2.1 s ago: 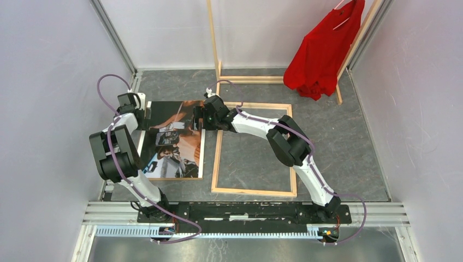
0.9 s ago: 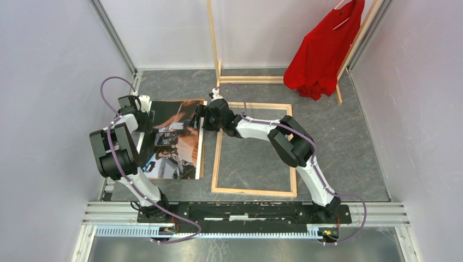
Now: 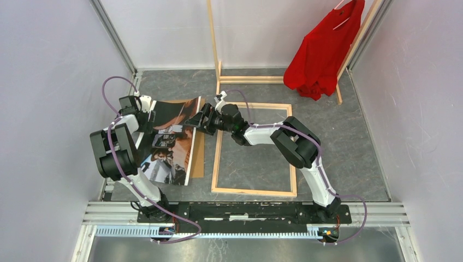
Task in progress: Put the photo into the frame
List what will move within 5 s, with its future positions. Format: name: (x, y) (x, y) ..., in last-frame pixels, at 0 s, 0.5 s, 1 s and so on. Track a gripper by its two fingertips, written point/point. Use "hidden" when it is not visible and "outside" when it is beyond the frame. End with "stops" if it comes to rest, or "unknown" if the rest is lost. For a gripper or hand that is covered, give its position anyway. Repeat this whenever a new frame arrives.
printed photo: (169, 140) (168, 139) (193, 125) (265, 86) (304, 105) (282, 150) (264, 153) (261, 151) (259, 150) (257, 149) (256, 148)
robot's left gripper: (135, 127)/(150, 130) (136, 129)/(151, 131) (127, 132)/(146, 134) stops
robot's right gripper: (186, 123)/(195, 128) (191, 127)/(192, 128) (206, 120)/(206, 120) (290, 83)/(290, 83) (276, 104)/(276, 104) (255, 154)/(255, 154) (232, 142)/(232, 142) (237, 131)/(237, 131) (240, 127)/(240, 127) (240, 129)/(240, 129) (227, 129)/(243, 135)

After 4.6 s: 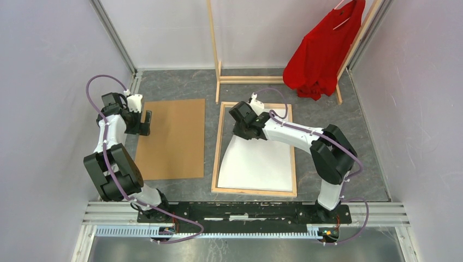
brown backing board: (172, 139) (172, 139) (172, 139) (172, 139) (172, 139) (173, 140) (174, 140) (180, 140) (193, 144) (198, 145) (199, 143)
robot's left gripper: (130, 130)/(149, 132) (130, 130)/(149, 133) (124, 131)/(143, 134) (113, 140)/(133, 141) (118, 140)/(136, 142) (123, 138)/(139, 141) (126, 136)/(141, 143) (139, 134)/(151, 142) (152, 135)/(162, 144) (156, 137)/(166, 146) (157, 135)/(171, 147)
robot's right gripper: (235, 131)/(240, 133) (226, 128)/(243, 134) (213, 125)/(230, 128) (192, 137)/(208, 138) (190, 137)/(206, 139) (190, 134)/(204, 139) (194, 134)/(205, 142) (195, 132)/(202, 141) (212, 138)/(219, 148) (219, 143)/(225, 148) (221, 143)/(221, 143)

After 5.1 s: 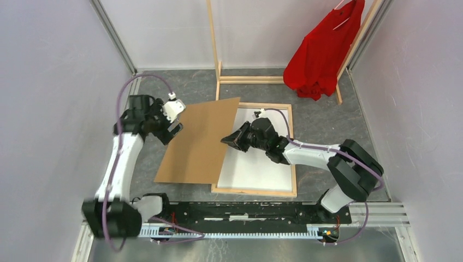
brown backing board: (199, 142) (198, 129) (195, 123) (194, 121) (193, 118) (195, 128) (193, 132) (190, 129) (196, 117) (209, 112) (228, 119)
robot's left gripper: (162, 119)/(175, 135) (173, 149)/(176, 173) (178, 142)/(180, 155) (178, 138)/(178, 138) (173, 124)/(173, 124) (175, 133)/(175, 133) (175, 135)/(175, 135) (174, 132)/(174, 132) (154, 80)/(173, 104) (133, 54)/(160, 68) (128, 87)/(150, 92)
robot's right gripper: (223, 140)/(223, 140) (229, 127)/(229, 127) (220, 124)/(220, 124) (207, 118)/(213, 131) (229, 109)/(239, 97) (227, 139)/(227, 115) (217, 140)/(217, 123) (213, 130)/(213, 130) (212, 122)/(212, 122) (222, 102)/(222, 102) (242, 105)/(242, 105)

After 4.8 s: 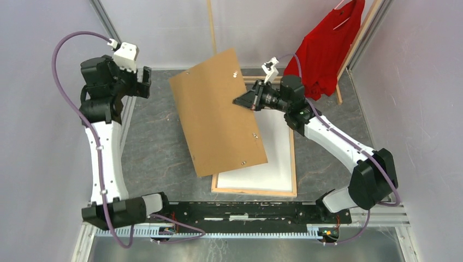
brown backing board: (218, 114) (250, 129) (256, 138) (260, 144) (259, 144) (258, 145) (258, 146) (257, 145) (256, 144) (255, 145) (252, 147)
robot's left gripper: (125, 74)/(150, 81) (144, 113)/(163, 117) (155, 125)/(172, 131) (165, 130)/(180, 138) (167, 130)/(182, 139) (168, 131)/(183, 140) (169, 131)/(184, 140) (169, 131)/(184, 140) stops
robot's right gripper: (234, 101)/(234, 101) (270, 113)/(270, 113) (282, 129)/(282, 129) (282, 129)/(282, 129) (281, 132)/(281, 132) (281, 132)/(281, 132) (279, 133)/(279, 133) (278, 131)/(278, 131) (278, 130)/(278, 130) (275, 132)/(275, 132) (272, 137)/(277, 141)

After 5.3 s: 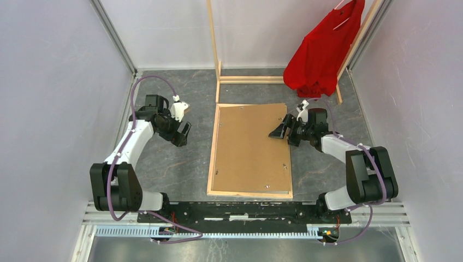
robot's left gripper: (171, 133)/(186, 143) (171, 135)/(186, 145) (172, 135)/(186, 145) (192, 138)/(202, 144) (209, 149)/(214, 151) (211, 153)/(213, 153) stops
robot's right gripper: (269, 135)/(279, 140) (268, 136)/(284, 139) (273, 125)/(292, 125) (257, 146)/(267, 146) (233, 170)/(237, 168) (222, 171)/(224, 171) (218, 174)/(218, 174) (217, 175)/(217, 175) (216, 174)/(216, 174) stops

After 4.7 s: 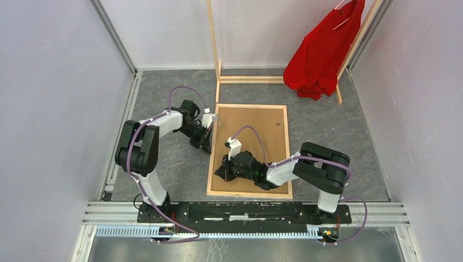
robot's left gripper: (211, 153)/(211, 153) (211, 153)/(211, 153) (211, 153)/(211, 153) (211, 153)/(211, 153) (211, 153)/(211, 153) (211, 154)/(211, 154) (211, 141)/(213, 143) (210, 136)/(212, 137) stops
robot's right gripper: (216, 171)/(216, 171) (215, 170)/(215, 170) (216, 169)/(216, 169) (217, 172)/(217, 172) (215, 171)/(215, 171) (214, 170)/(214, 170) (228, 147)/(228, 147) (225, 124)/(225, 124) stops

